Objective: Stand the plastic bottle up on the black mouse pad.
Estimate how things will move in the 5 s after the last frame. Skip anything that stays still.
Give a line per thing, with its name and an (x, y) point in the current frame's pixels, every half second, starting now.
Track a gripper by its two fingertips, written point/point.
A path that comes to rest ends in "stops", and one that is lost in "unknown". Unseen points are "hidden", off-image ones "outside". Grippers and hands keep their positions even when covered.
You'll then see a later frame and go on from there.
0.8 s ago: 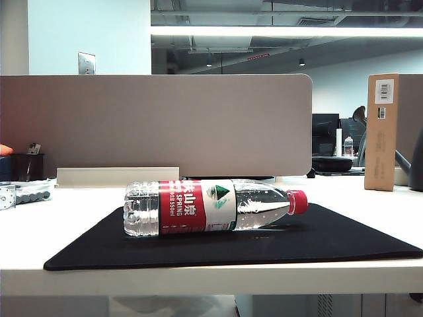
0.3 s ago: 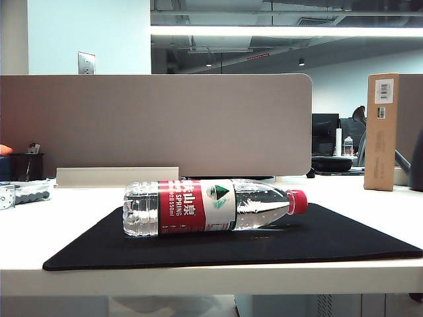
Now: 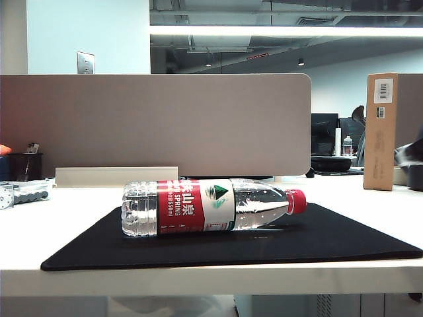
clear plastic water bottle with red cap and label: (211, 207) (211, 207) (211, 207) (210, 206) (207, 200) (228, 111) (259, 93) (271, 97) (274, 114) (280, 132) (287, 144)
robot's left gripper: outside outside (221, 140)/(235, 148) (235, 197)/(244, 211) (233, 224)/(239, 232) (253, 114)/(266, 110) (296, 83)/(309, 72) (273, 75)/(290, 62) (283, 111)/(302, 100) (286, 125)/(305, 115) (281, 119)/(317, 99)
robot's right gripper: (404, 154)/(404, 154) (382, 160)/(382, 160) (383, 160)/(383, 160) (383, 160)/(383, 160) (384, 154)/(384, 154) (384, 142)/(384, 142) (395, 133)/(395, 133) (406, 124)/(406, 124) (409, 125)/(409, 125) stops

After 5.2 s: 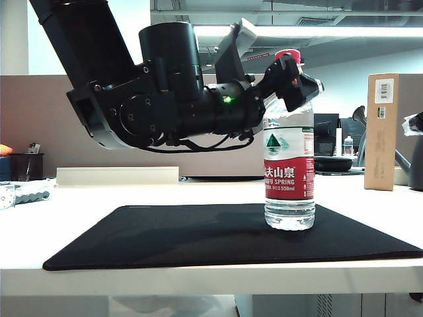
robot's left gripper: (286, 107)/(322, 86) (252, 42)/(283, 9) outside outside outside outside outside outside outside outside outside
robot's right gripper: (409, 125)/(409, 125) (409, 125)/(409, 125) (412, 119)/(412, 119) outside outside stops

